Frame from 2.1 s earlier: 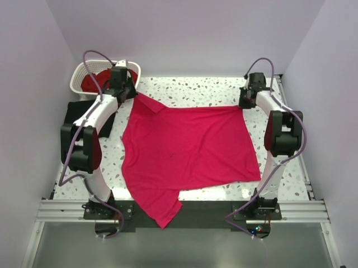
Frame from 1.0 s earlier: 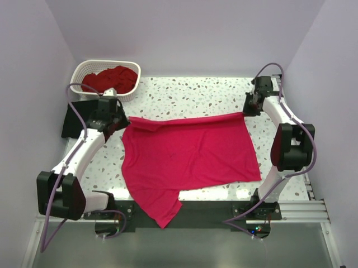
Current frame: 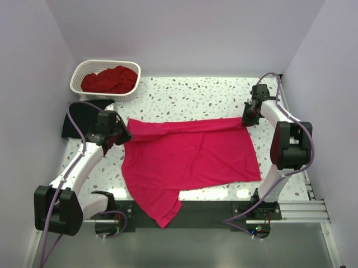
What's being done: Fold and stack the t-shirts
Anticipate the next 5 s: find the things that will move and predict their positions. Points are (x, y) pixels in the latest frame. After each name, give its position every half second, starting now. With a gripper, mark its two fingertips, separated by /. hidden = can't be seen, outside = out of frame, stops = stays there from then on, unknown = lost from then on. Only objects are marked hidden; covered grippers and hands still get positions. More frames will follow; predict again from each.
robot's left gripper: (132, 137)/(132, 137) (136, 147)/(136, 147) (137, 159)/(137, 159) (130, 156)/(138, 152) (123, 132)/(132, 127) (127, 130)/(127, 129) (125, 124)/(126, 124) (123, 118)/(135, 115) (122, 138)/(135, 136) stops
robot's right gripper: (243, 126)/(243, 126) (244, 127)/(244, 127) (243, 129)/(246, 130) (241, 121)/(249, 123) (233, 119)/(239, 122) (233, 119)/(238, 121) (238, 115)/(242, 118) (229, 118)/(233, 121) (169, 142)/(171, 142) (159, 142)/(162, 143) (159, 142)/(162, 143)

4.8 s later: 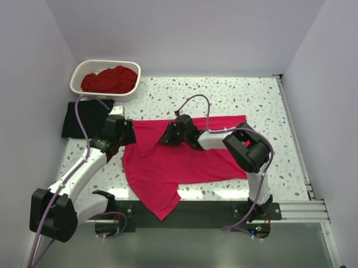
crimson pink t-shirt: (186, 154) (186, 154) (186, 154) (186, 154) (186, 154) (186, 154) (186, 154) (186, 154) (186, 154) (186, 150) (187, 146)
robot's left gripper: (121, 138)/(133, 136) (121, 138)/(133, 136) (121, 138)/(133, 136) (121, 138)/(133, 136) (121, 138)/(133, 137) (121, 139)/(133, 137) (121, 139)/(133, 138) (118, 133)/(129, 129) (127, 126)/(131, 125) (125, 124)/(127, 124) (123, 119)/(131, 115)
robot's right gripper: (159, 141)/(162, 142) (159, 142)/(161, 142) (159, 142)/(161, 142) (159, 142)/(161, 142) (160, 144)/(160, 144) (164, 145)/(164, 145) (166, 145)/(170, 145) (203, 120)/(208, 121) (228, 117)/(232, 119) (239, 115)/(242, 118) (243, 108)/(248, 112)

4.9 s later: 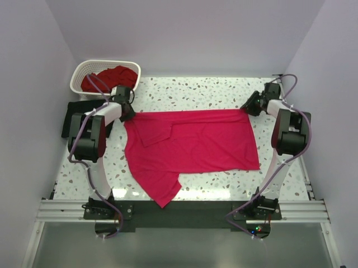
robot's left gripper: (126, 118)/(131, 116) (114, 119)/(126, 113) (117, 162)/(128, 156) (129, 173)/(136, 170) (129, 174)/(133, 172) (130, 169)/(130, 169) (130, 165)/(130, 165) stops
robot's right gripper: (242, 108)/(245, 111) (241, 112)/(249, 116) (224, 144)/(234, 147) (226, 145)/(236, 148) (226, 147)/(236, 149) (234, 153)/(245, 155) (252, 156)/(259, 159) (253, 160)/(257, 162) (250, 159)/(255, 161) (258, 160)/(258, 160) (262, 157)/(265, 159)

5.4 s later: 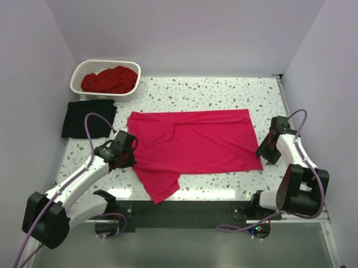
crimson pink t-shirt: (190, 146) (190, 146) (190, 146) (190, 146) (189, 145) (189, 143) (188, 137) (188, 133) stops
robot's left gripper: (132, 163)/(132, 163) (132, 162)/(132, 162) (132, 162)/(132, 162) (132, 162)/(132, 162) (131, 160)/(131, 160) (129, 156)/(129, 156) (129, 144)/(129, 144) (130, 140)/(130, 140) (124, 139)/(132, 136) (138, 154)/(151, 152) (150, 171)/(157, 171)
robot's right gripper: (259, 159)/(266, 163) (257, 165)/(263, 171) (258, 166)/(262, 170) (259, 167)/(259, 167) (263, 164)/(263, 164) (265, 158)/(265, 158) (263, 142)/(263, 142) (257, 133)/(257, 133) (251, 131)/(258, 135) (219, 132)/(233, 134) (214, 150)/(228, 150)

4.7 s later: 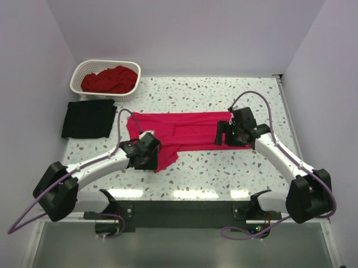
crimson pink t-shirt: (188, 133) (188, 133) (190, 132) (190, 132) (190, 132) (190, 132) (190, 133) (190, 139) stops
robot's left gripper: (145, 167)/(155, 167) (155, 170)/(156, 170) (156, 137)/(156, 137) (152, 110)/(152, 110) (139, 116)/(154, 113) (121, 150)/(135, 142) (126, 156)/(133, 150) (125, 161)/(126, 161) (117, 159)/(126, 151) (138, 148)/(146, 145) (136, 154)/(141, 151)
robot's right gripper: (215, 143)/(229, 144) (214, 151)/(228, 151) (214, 152)/(228, 152) (212, 152)/(225, 151) (208, 140)/(220, 140) (227, 133)/(235, 136) (239, 134)/(244, 139) (249, 143)/(253, 150) (228, 136)/(236, 140) (171, 136)/(182, 131) (161, 139)/(171, 131)

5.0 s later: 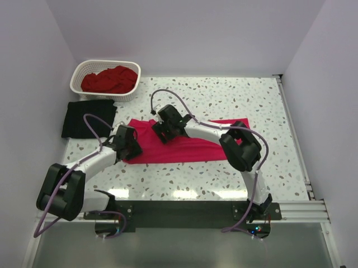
robot's left gripper: (135, 154)/(141, 151) (135, 154)/(141, 151) (135, 155)/(143, 150) (132, 147)/(142, 142) (131, 149)/(142, 144) (137, 123)/(150, 121) (147, 118)/(157, 117) (150, 117)/(158, 116) (154, 117)/(161, 116) (157, 115)/(157, 115) (155, 111)/(155, 111)
robot's right gripper: (163, 139)/(173, 131) (190, 123)/(201, 120) (166, 124)/(173, 122) (158, 126)/(162, 124) (167, 121)/(172, 120) (171, 119)/(176, 119) (173, 129)/(177, 129) (173, 129)/(177, 129) (174, 130)/(178, 130) (176, 132)/(176, 132) (177, 132)/(177, 132)

